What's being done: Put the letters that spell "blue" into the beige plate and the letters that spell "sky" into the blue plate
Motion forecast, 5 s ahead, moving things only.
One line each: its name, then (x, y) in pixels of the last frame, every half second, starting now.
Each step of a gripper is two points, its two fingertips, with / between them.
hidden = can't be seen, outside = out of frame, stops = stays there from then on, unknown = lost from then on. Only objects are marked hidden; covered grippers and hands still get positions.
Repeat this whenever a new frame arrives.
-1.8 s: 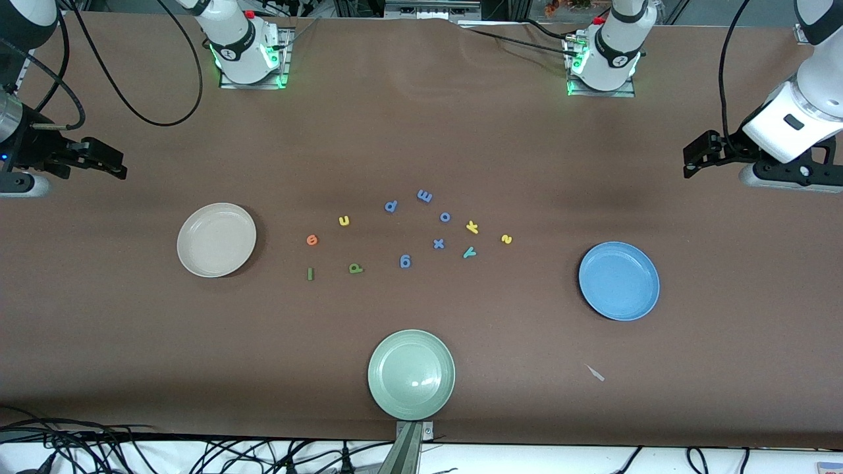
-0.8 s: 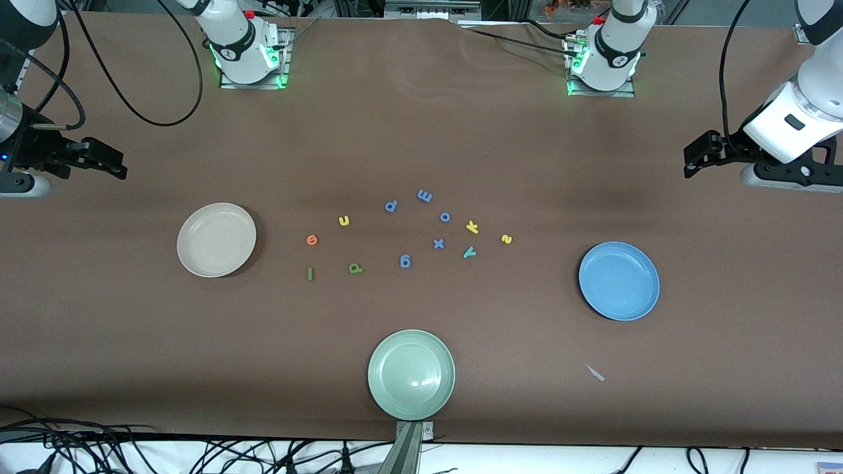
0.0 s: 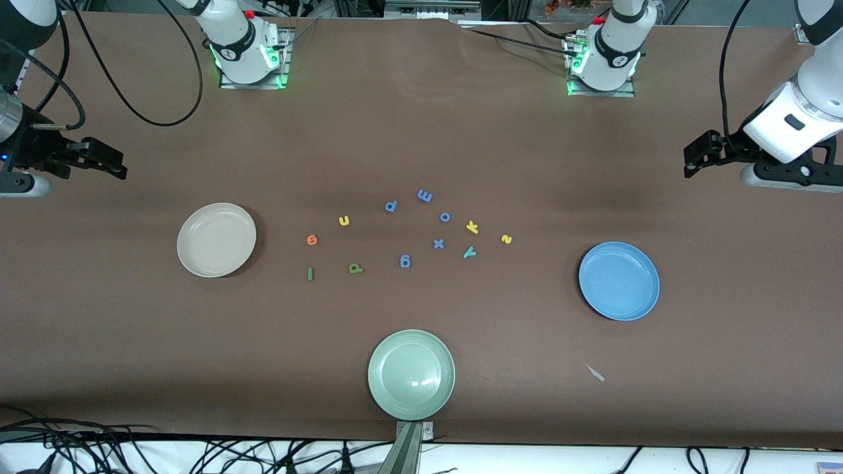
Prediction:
robot's left gripper: (687, 173)/(740, 177) (687, 173)/(740, 177) (687, 173)/(740, 177) (687, 173)/(740, 177) (687, 173)/(740, 177) (687, 173)/(740, 177) (687, 172)/(739, 176) (687, 172)/(739, 176) (687, 172)/(739, 176) (687, 172)/(739, 176) (671, 181)/(721, 186)

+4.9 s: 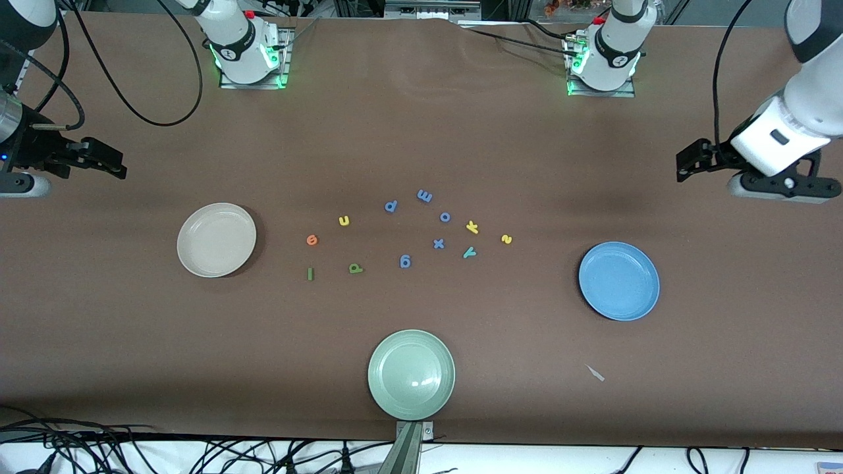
robot's left gripper: (680, 177)/(730, 182) (609, 204)/(654, 211) (542, 239)/(579, 225) (514, 247)/(541, 223) (498, 245)/(519, 220) (497, 243)/(516, 217) (496, 248)/(513, 224) (498, 246)/(504, 238) (503, 250)/(508, 243) (556, 265)/(561, 258) (618, 277)/(625, 272)
robot's right gripper: (71, 174)/(123, 175) (78, 184)/(129, 184) (154, 228)/(199, 223) (231, 259)/(271, 250) (281, 265)/(317, 263) (287, 270)/(321, 269) (296, 272)/(319, 272) (304, 274)/(307, 274) (258, 265)/(261, 264) (222, 244)/(226, 243) (226, 236)/(231, 235)

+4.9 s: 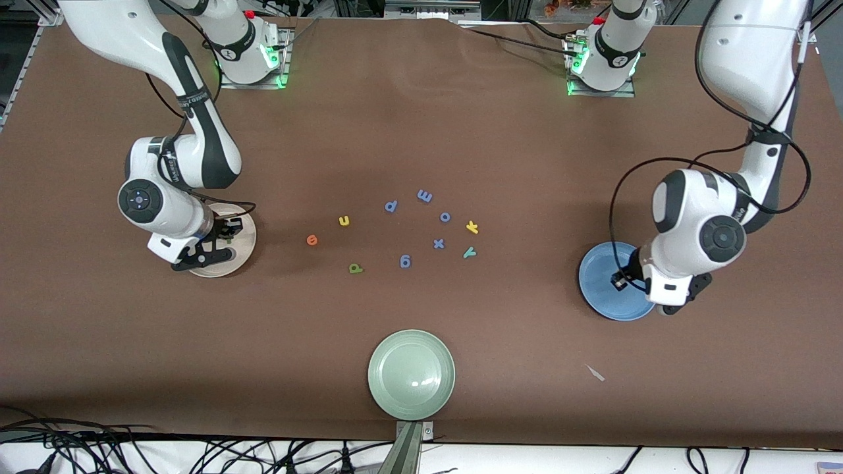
orange letter e: (312, 240) (312, 240) (312, 240) (312, 240) (312, 240) (312, 240) hidden hidden hidden hidden (225, 248)
robot's left gripper: (615, 276)/(622, 271) (599, 281)/(616, 269) (540, 262)/(572, 248) (487, 237)/(513, 214) (464, 237)/(485, 212) (461, 232)/(476, 214) (467, 230)/(472, 224) (495, 239)/(501, 233) (562, 258)/(570, 253) (597, 271)/(606, 269) (584, 282)/(600, 277)
robot's right gripper: (225, 237)/(230, 236) (227, 239)/(251, 235) (273, 236)/(308, 233) (293, 237)/(327, 235) (298, 240)/(326, 239) (306, 241)/(316, 241) (276, 244)/(287, 243) (225, 243)/(235, 241) (230, 245)/(258, 240) (290, 231)/(325, 229) (321, 224)/(354, 222)

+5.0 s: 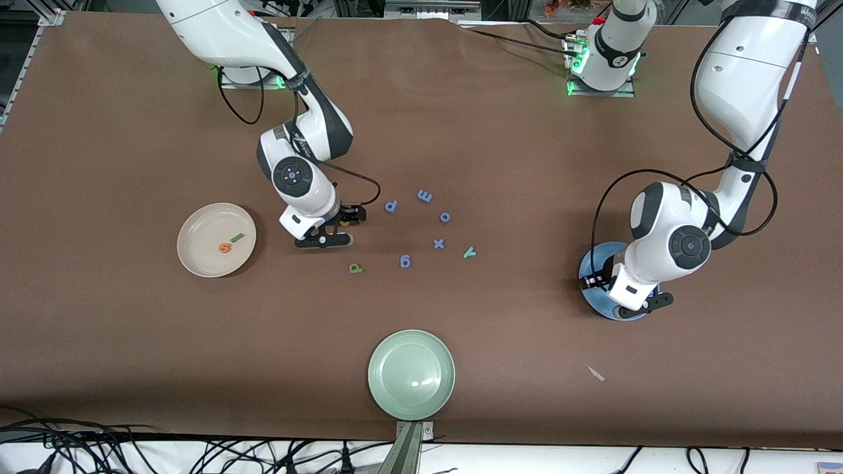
robot's left gripper: (583, 283)/(601, 277) (549, 280)/(582, 274) (484, 251)/(519, 255) (469, 238)/(501, 254) (466, 236)/(492, 258) (465, 244)/(482, 261) (465, 246)/(473, 255) (470, 253)/(476, 260) (524, 270)/(529, 279) (610, 278)/(613, 289) (632, 272)/(634, 281)
robot's right gripper: (322, 223)/(355, 222) (329, 223)/(355, 221) (337, 225)/(346, 224) (289, 235)/(298, 234) (214, 236)/(224, 235) (203, 239)/(235, 236) (256, 245)/(294, 239) (313, 259)/(350, 253) (340, 263)/(374, 259) (345, 267)/(379, 262) (345, 268)/(375, 264)

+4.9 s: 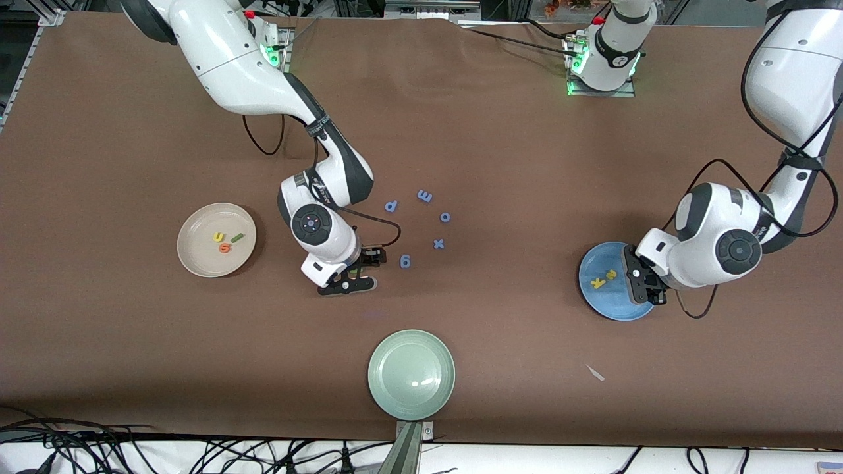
robot's left gripper: (633, 274)/(635, 284) (630, 266)/(635, 287) (630, 245)/(644, 282) (612, 222)/(642, 254) (604, 204)/(653, 216) (656, 208)/(704, 209) (657, 201)/(705, 202) stops
robot's right gripper: (346, 268)/(376, 264) (346, 269)/(372, 265) (353, 270)/(365, 269) (330, 276)/(339, 275) (317, 273)/(336, 271) (326, 271)/(361, 261) (337, 281)/(365, 259) (343, 290)/(366, 263) (343, 290)/(363, 264) (348, 287)/(360, 270) (350, 284)/(358, 274)

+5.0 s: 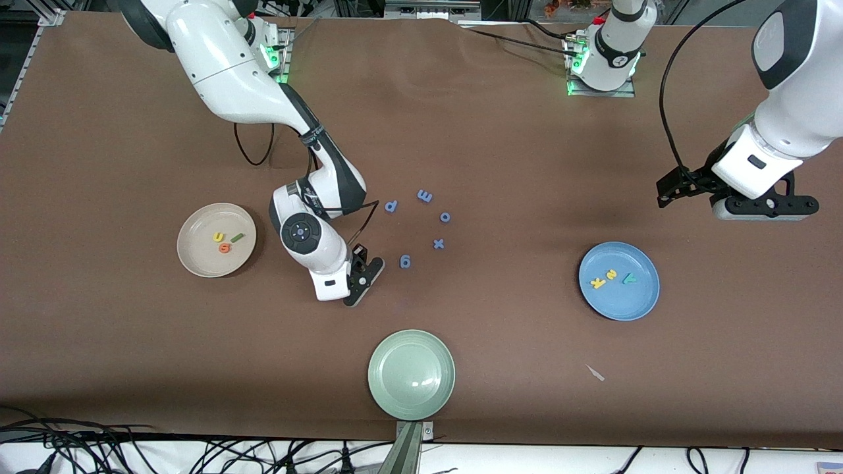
green letter b: hidden hidden hidden (252, 273) (230, 264) hidden hidden hidden hidden hidden (225, 228)
robot's right gripper: (350, 285)/(359, 274) (351, 283)/(358, 275) (342, 278)/(349, 269) (276, 263)/(284, 256) (219, 234)/(228, 229) (209, 229)/(228, 218) (198, 242)/(233, 226) (215, 234)/(255, 228) (194, 212)/(236, 213) (122, 159)/(167, 163) (90, 152)/(141, 154)

